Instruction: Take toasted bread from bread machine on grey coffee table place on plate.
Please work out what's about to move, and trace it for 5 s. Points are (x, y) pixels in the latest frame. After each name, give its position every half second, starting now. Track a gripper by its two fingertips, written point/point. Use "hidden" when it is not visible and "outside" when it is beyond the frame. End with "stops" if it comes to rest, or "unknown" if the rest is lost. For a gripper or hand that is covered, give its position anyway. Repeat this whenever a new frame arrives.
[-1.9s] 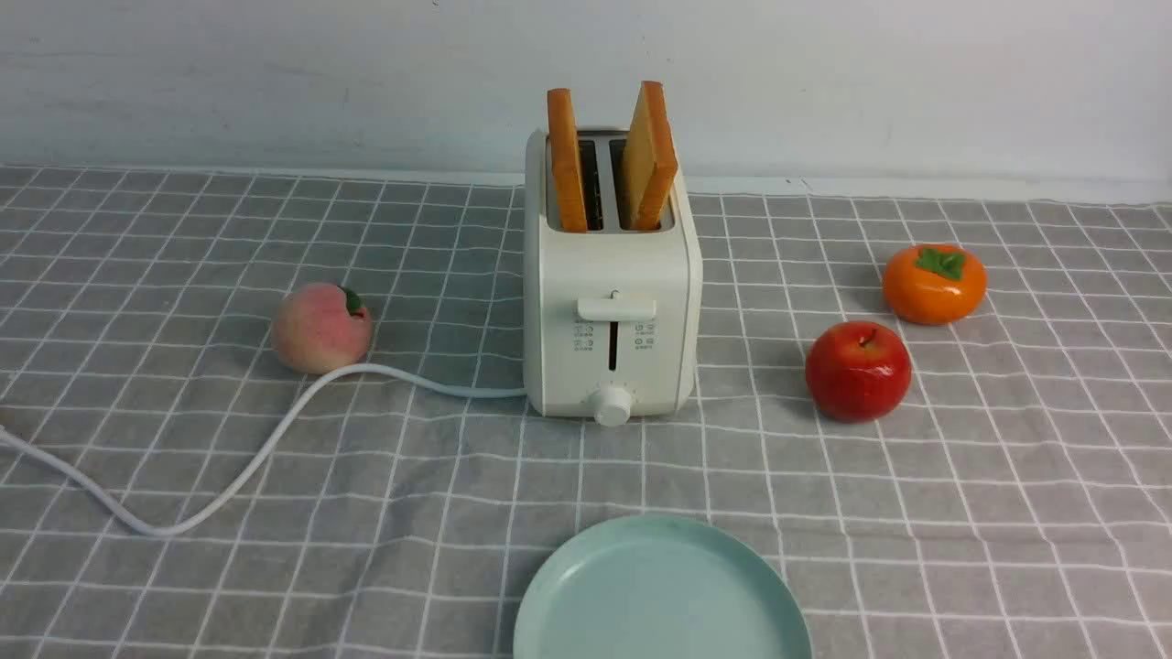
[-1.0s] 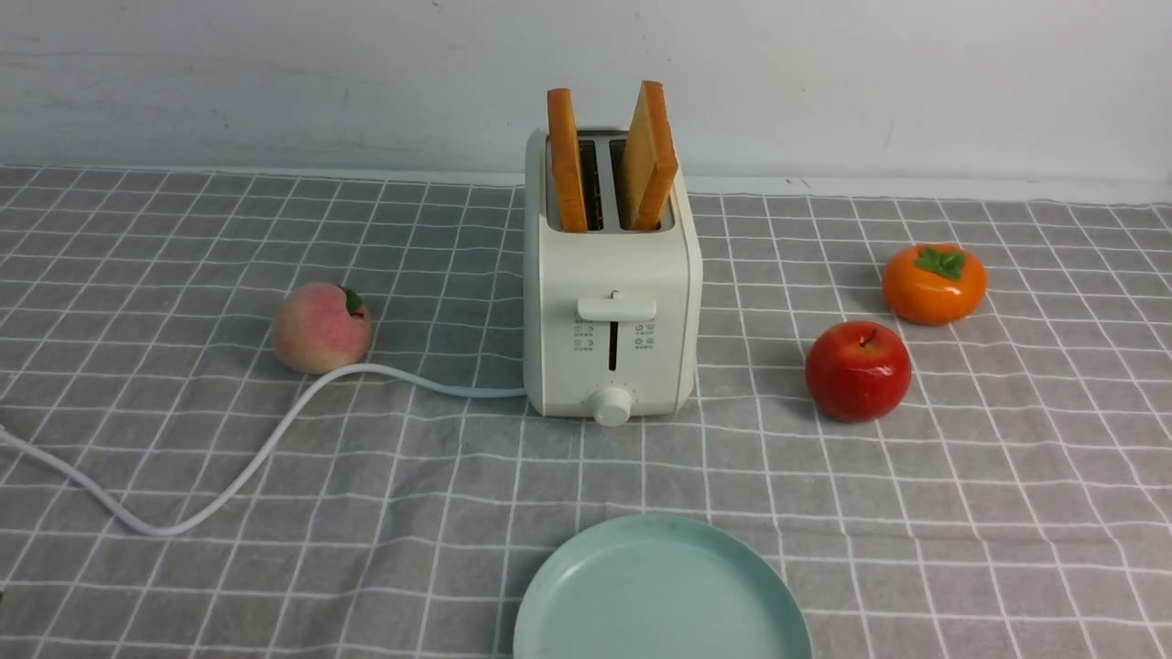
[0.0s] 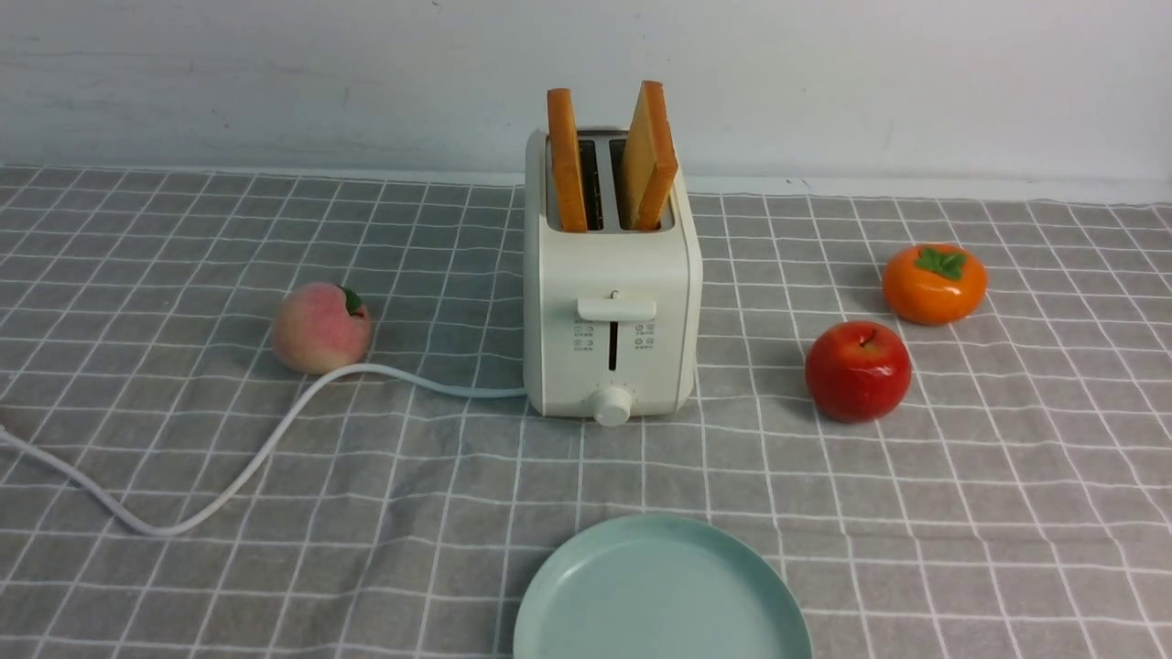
toasted bread slice: (648, 172) (648, 172) (648, 172) (648, 172) (728, 109) (808, 46) (698, 431) (650, 603) (651, 623) (656, 625) (662, 627)
robot's left gripper: outside outside (165, 376)/(211, 362) (213, 385)/(261, 389) (212, 389)/(260, 394) (216, 390)/(263, 394) (243, 404)/(289, 403) (245, 418)/(291, 418) (264, 399)/(309, 397) (363, 306)/(407, 309) (448, 201)/(520, 209)
robot's right gripper: outside outside (895, 197)/(931, 207) (635, 128)/(692, 124) (635, 160)/(666, 156) outside (726, 380)/(741, 375) (662, 592)/(676, 588) (695, 484)/(749, 442) (759, 388)/(815, 349) (842, 343)/(911, 299)

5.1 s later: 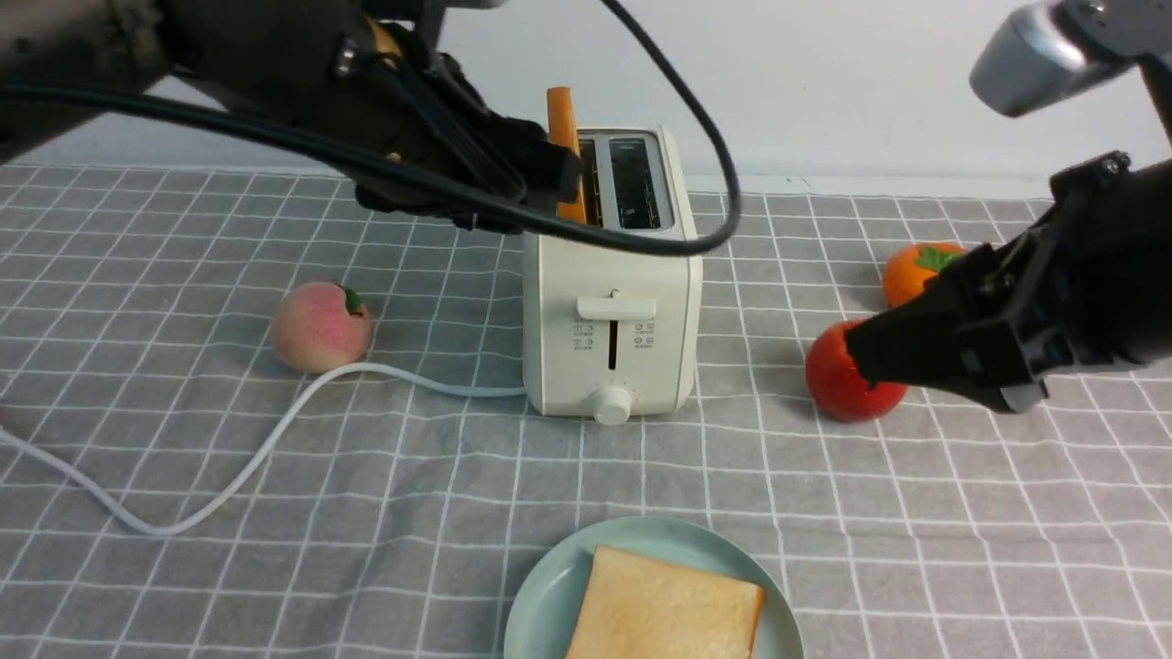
toasted bread slice: (568, 172) (568, 172) (519, 154) (457, 133) (514, 296) (601, 506) (635, 589) stops
robot's left gripper: (478, 206)/(549, 217) (549, 170)/(614, 169) (560, 162)/(576, 163) outside (596, 547)/(613, 549) (582, 587)/(626, 585) (409, 489)/(492, 498) (158, 631)/(162, 631) outside outside outside
robot's right gripper: (855, 352)/(924, 307) (930, 322)/(1002, 269) (964, 307)/(1038, 251) (1001, 298)/(1066, 246) (990, 305)/(1034, 270) (989, 307)/(1032, 272) (997, 306)/(1041, 272) (1157, 350)/outside outside outside outside

